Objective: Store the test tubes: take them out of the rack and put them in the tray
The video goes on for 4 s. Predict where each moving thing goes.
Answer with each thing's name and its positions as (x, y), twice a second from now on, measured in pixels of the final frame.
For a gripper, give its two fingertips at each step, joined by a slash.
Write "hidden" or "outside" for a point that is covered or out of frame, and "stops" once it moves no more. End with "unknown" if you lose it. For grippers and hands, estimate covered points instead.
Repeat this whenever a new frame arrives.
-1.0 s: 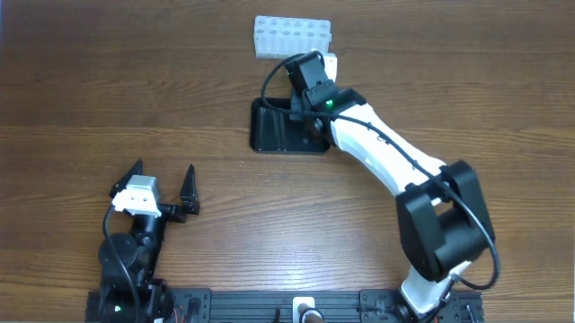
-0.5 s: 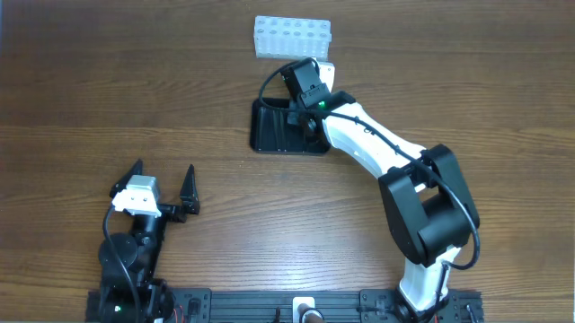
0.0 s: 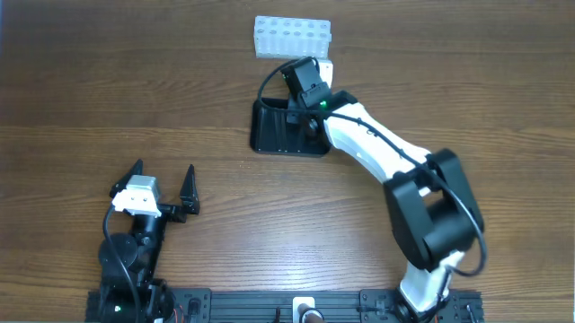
right gripper: (305, 134)/(316, 128) (404, 27)/(467, 29) (430, 131)/(499, 140) (423, 141)/(486, 150) (416, 151)/(474, 159) (410, 159)/(464, 167) stops

